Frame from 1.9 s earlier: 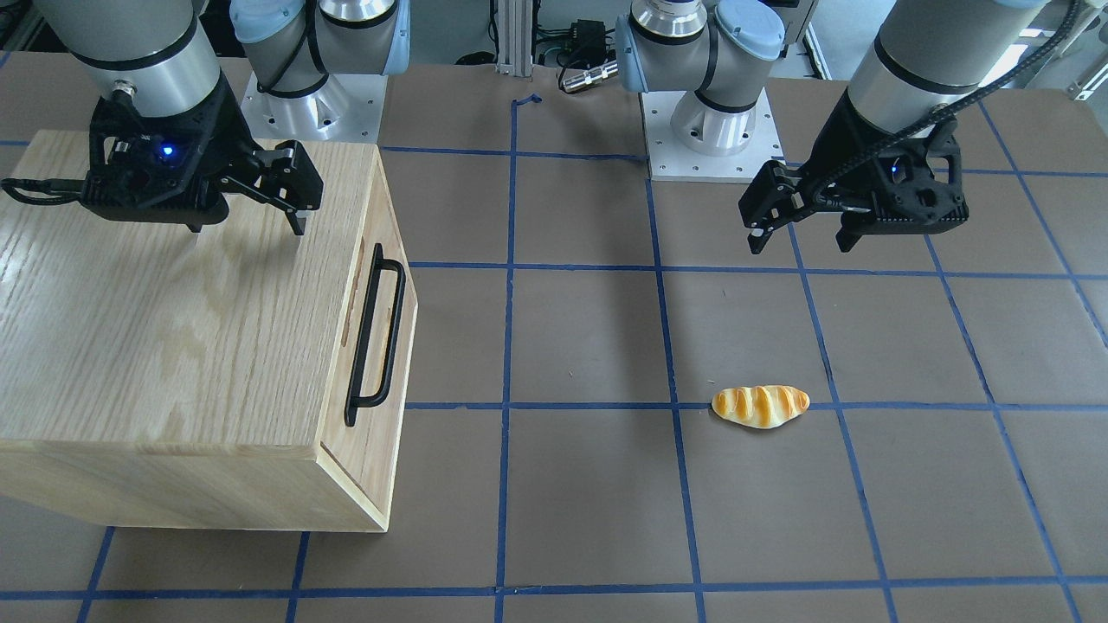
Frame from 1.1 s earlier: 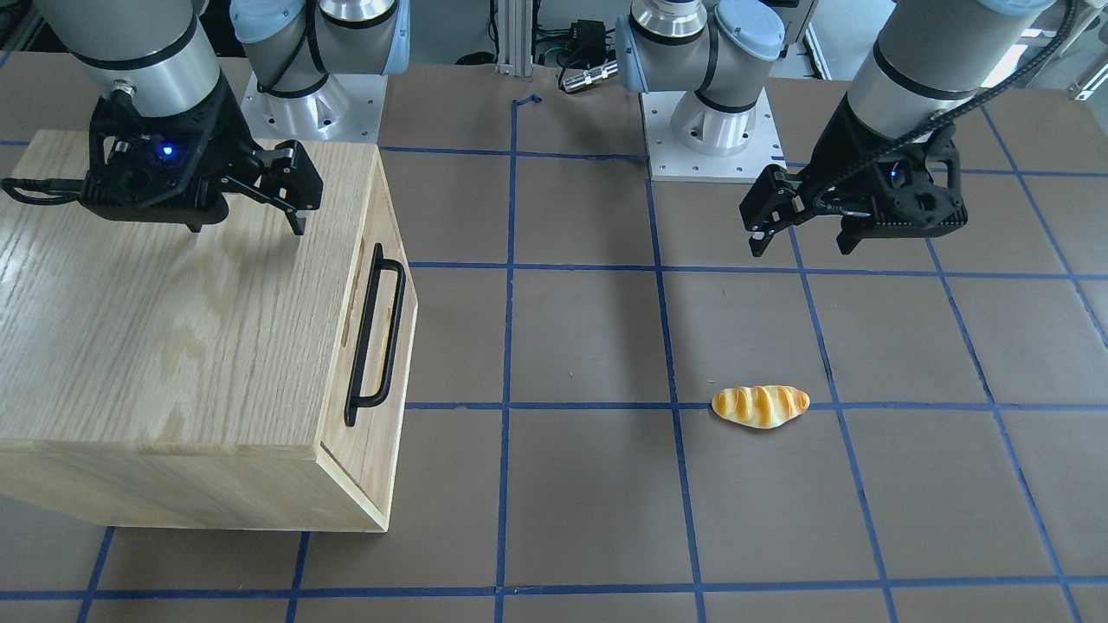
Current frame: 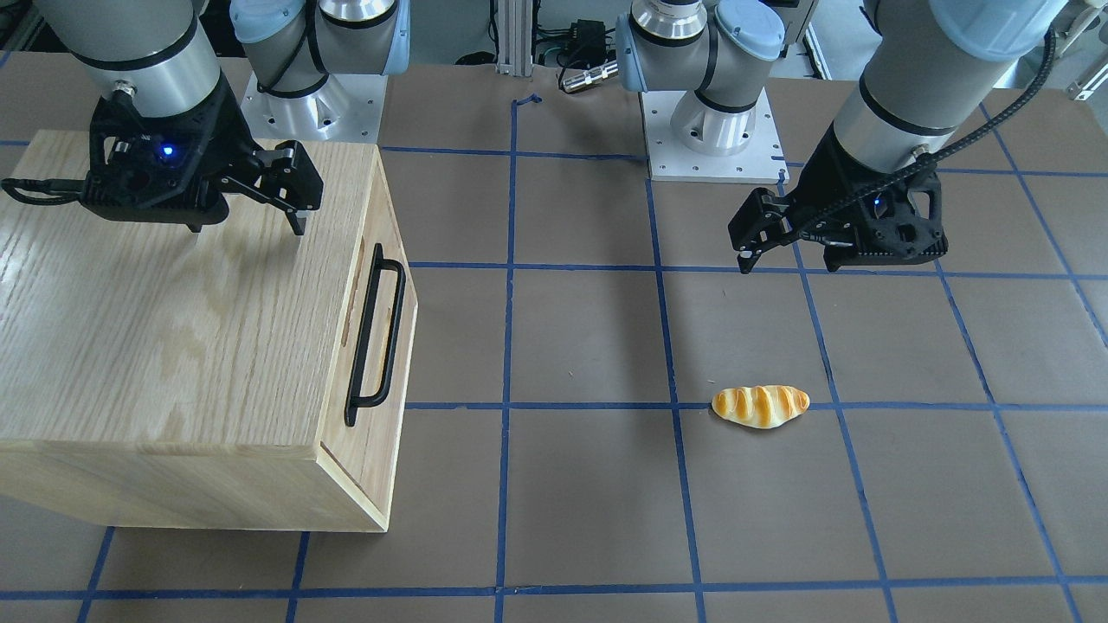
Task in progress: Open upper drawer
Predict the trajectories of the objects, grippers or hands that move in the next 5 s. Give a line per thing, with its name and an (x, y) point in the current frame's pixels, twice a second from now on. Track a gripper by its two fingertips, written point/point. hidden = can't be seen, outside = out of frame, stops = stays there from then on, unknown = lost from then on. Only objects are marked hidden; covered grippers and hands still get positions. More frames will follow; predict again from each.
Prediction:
robot's left gripper: (828, 254)/(748, 259) (809, 256)/(726, 260) (706, 265)/(626, 268) (598, 297)/(519, 293) (541, 326)/(463, 315) (508, 339)/(429, 327) (478, 339)/(400, 327) (468, 337)/(391, 325) (471, 343)/(394, 331) (482, 350)/(405, 339) (488, 353)/(411, 343)

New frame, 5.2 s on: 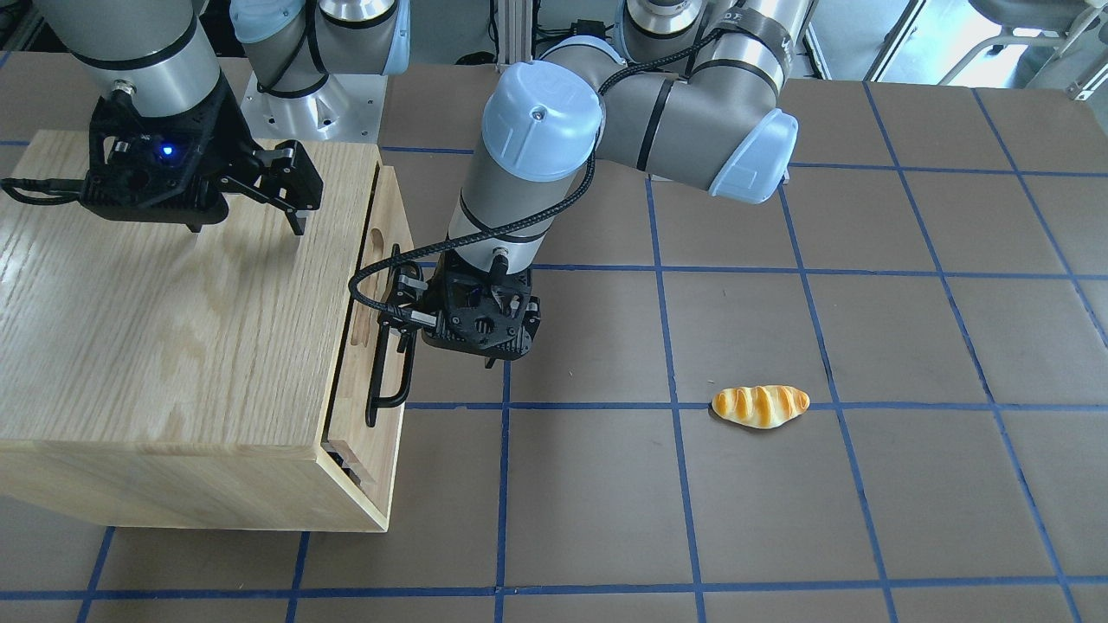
wooden upper drawer with black handle: (249, 322) (265, 322) (279, 322) (279, 322) (279, 322) (279, 322) (279, 322) (279, 322) (282, 322) (291, 322) (300, 322)
robot's left gripper: (491, 352)/(413, 342) (508, 344)/(429, 334) (532, 345)/(453, 335) (553, 346)/(474, 336) (539, 337)/(459, 326) (522, 336)/(442, 324) (517, 342)/(438, 330) (519, 344)/(441, 332) (524, 347)/(445, 335) (529, 352)/(452, 342) (543, 357)/(464, 347)

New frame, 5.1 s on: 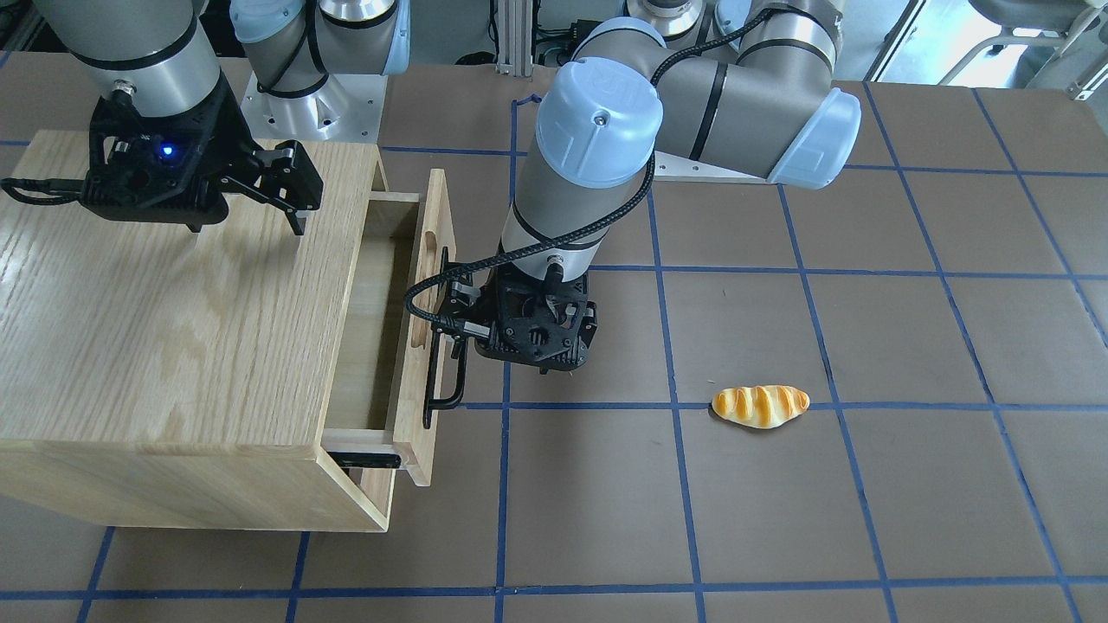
wooden upper drawer with black handle: (301, 322) (314, 322) (334, 323) (354, 324) (371, 324) (384, 324) (393, 325) stops
robot's left gripper: (544, 358)/(466, 348) (556, 359)/(477, 350) (566, 363)/(487, 353) (600, 373)/(521, 363) (617, 379)/(537, 368) (629, 384)/(549, 371) (646, 385)/(566, 372) (666, 339)/(582, 327) (779, 279)/(691, 279) (855, 241)/(764, 246) (853, 226)/(763, 230)

